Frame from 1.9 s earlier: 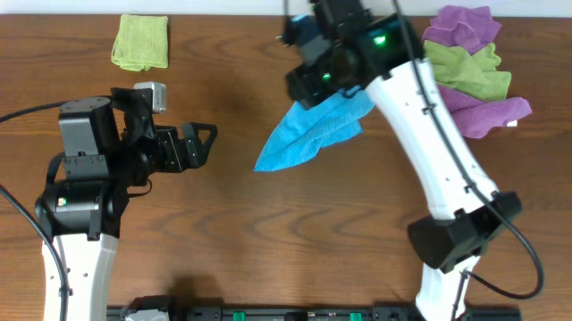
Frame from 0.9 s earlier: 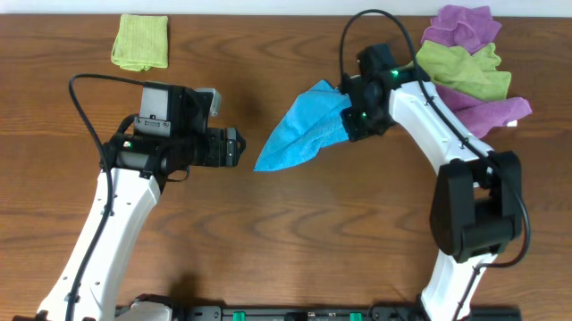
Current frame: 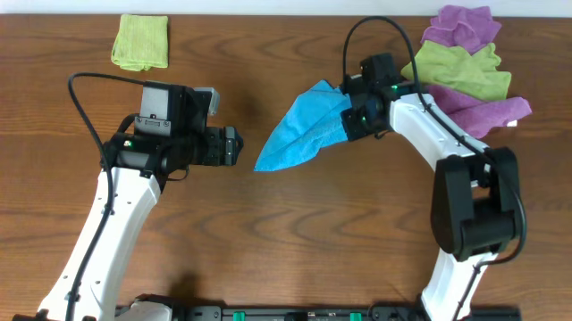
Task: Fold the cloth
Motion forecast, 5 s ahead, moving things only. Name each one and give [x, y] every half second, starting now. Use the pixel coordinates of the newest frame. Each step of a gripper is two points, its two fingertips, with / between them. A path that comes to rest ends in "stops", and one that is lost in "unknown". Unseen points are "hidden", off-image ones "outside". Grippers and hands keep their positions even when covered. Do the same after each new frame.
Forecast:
blue cloth: [315, 124] [315, 124] [318, 127] [321, 129] [325, 131] [325, 131] [325, 131] [325, 131] [325, 129] stops
left gripper: [242, 141]/[242, 145] [241, 141]/[241, 145] [240, 141]/[240, 145] [253, 142]/[252, 146] [265, 142]/[264, 147] [297, 130]/[296, 134] [327, 120]/[325, 124] [343, 118]/[340, 121] [345, 112]/[342, 115] [337, 103]/[335, 107] [332, 99]/[330, 103]
right gripper: [353, 129]/[351, 125] [352, 128]/[350, 125] [357, 144]/[355, 141] [364, 140]/[363, 136] [372, 136]/[370, 131] [401, 148]/[400, 143] [424, 162]/[423, 157] [430, 174]/[429, 168] [433, 180]/[432, 174] stops

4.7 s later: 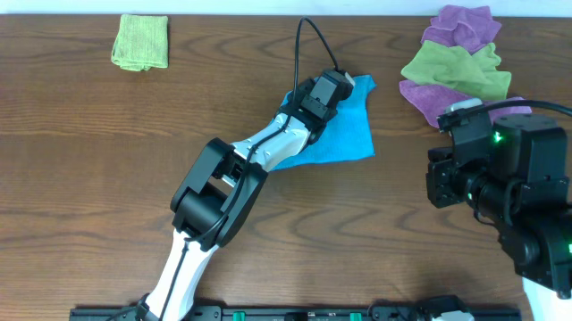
blue cloth: [324, 126] [323, 125] [323, 124] [320, 123] [313, 121] [306, 119] stops
left gripper: [333, 100]/[332, 103] [331, 99]/[329, 103] [329, 99]/[327, 102] [318, 97]/[316, 101] [296, 94]/[294, 98] [273, 91]/[272, 95] [260, 97]/[259, 101] [259, 111]/[258, 116] [271, 135]/[270, 139] [275, 152]/[274, 157] [268, 159]/[267, 164]
right gripper: [433, 183]/[432, 177] [430, 177]/[429, 172] [428, 172]/[427, 166] [423, 163]/[422, 158] [415, 150]/[414, 145] [407, 137]/[406, 132] [391, 124]/[390, 120] [375, 120]/[374, 116] [362, 127]/[361, 124] [355, 132]/[353, 128] [355, 133]/[353, 129]

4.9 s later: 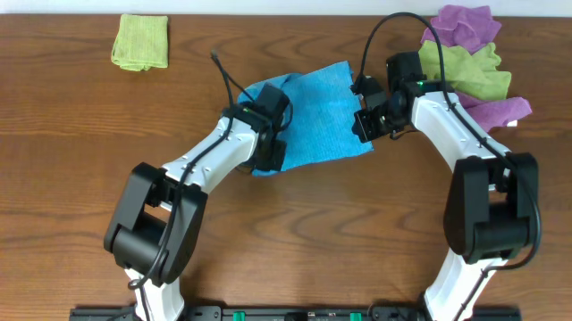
blue cloth: [305, 119] [305, 119] [304, 120] [303, 124] [301, 129] [296, 137] [295, 138] [295, 138] [295, 138] [293, 144] [292, 149]
left gripper: [268, 160]/[267, 164] [266, 158]/[266, 163] [264, 160]/[263, 164] [259, 165]/[258, 169] [252, 170]/[251, 173] [240, 175]/[240, 179] [238, 178]/[237, 182] [238, 178]/[237, 182] [238, 178]/[237, 182] [236, 182]/[235, 186] [234, 187]/[233, 190]
right gripper: [354, 132]/[352, 128] [360, 135]/[358, 132] [362, 140]/[360, 137] [359, 148]/[357, 144] [356, 157]/[354, 154] [349, 174]/[348, 170] [352, 162]/[350, 157] [356, 171]/[354, 166] [359, 186]/[358, 182] [351, 192]/[350, 188] [343, 198]/[342, 193]

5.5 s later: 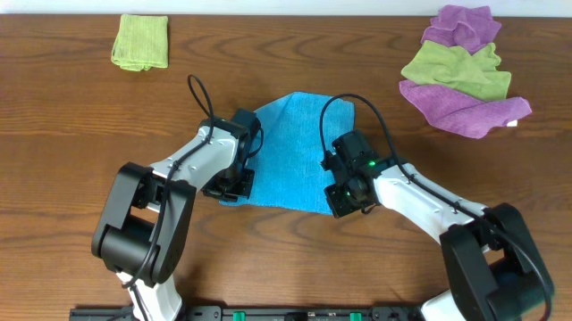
left gripper: [231, 191]/[231, 194] [249, 174]/[248, 178] [266, 157]/[266, 161] [286, 143]/[286, 148] [297, 139]/[297, 143] [290, 136]/[290, 139] [290, 129]/[290, 132] [292, 123]/[292, 127] [291, 117]/[292, 120] [289, 133]/[289, 136] [286, 125]/[287, 129]
right gripper: [335, 203]/[333, 199] [340, 203]/[339, 198] [345, 203]/[344, 198] [350, 206]/[349, 202] [353, 212]/[352, 208] stops

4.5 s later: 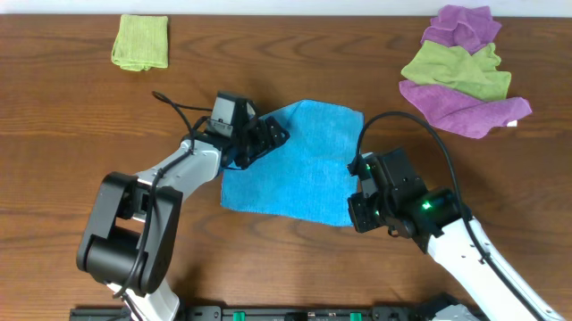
left gripper: [289, 133]/[289, 136] [286, 125]/[287, 129] [284, 110]/[285, 113] [255, 90]/[257, 93] [257, 94]/[259, 97] [268, 104]/[270, 108] [279, 115]/[280, 118] [281, 120]/[282, 123] [281, 120]/[282, 124] [280, 109]/[281, 113] [271, 99]/[273, 103]

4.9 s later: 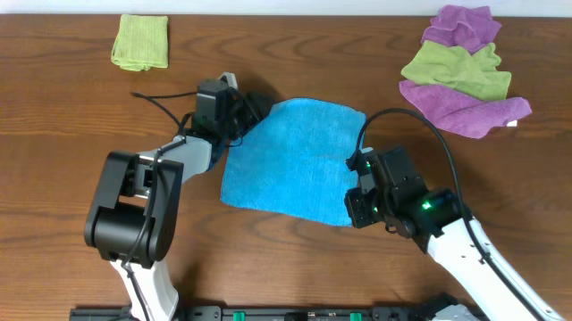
left gripper: [273, 100]/[274, 103] [265, 96]/[268, 100] [259, 92]/[262, 96] [257, 89]/[260, 93] [263, 95]/[265, 99] [251, 105]/[253, 109] [244, 109]/[246, 113] [222, 110]/[223, 114] [224, 139]/[225, 143] [226, 169]/[227, 173] [229, 191]/[229, 194]
right gripper: [352, 211]/[350, 207] [352, 212]/[350, 207] [352, 212]/[350, 208] [352, 212]/[350, 208] [352, 212]/[350, 208] [352, 212]/[350, 208] [352, 212]/[350, 208] [353, 211]/[351, 207] [353, 218]/[352, 214] [354, 225]/[353, 222] [356, 231]/[356, 227]

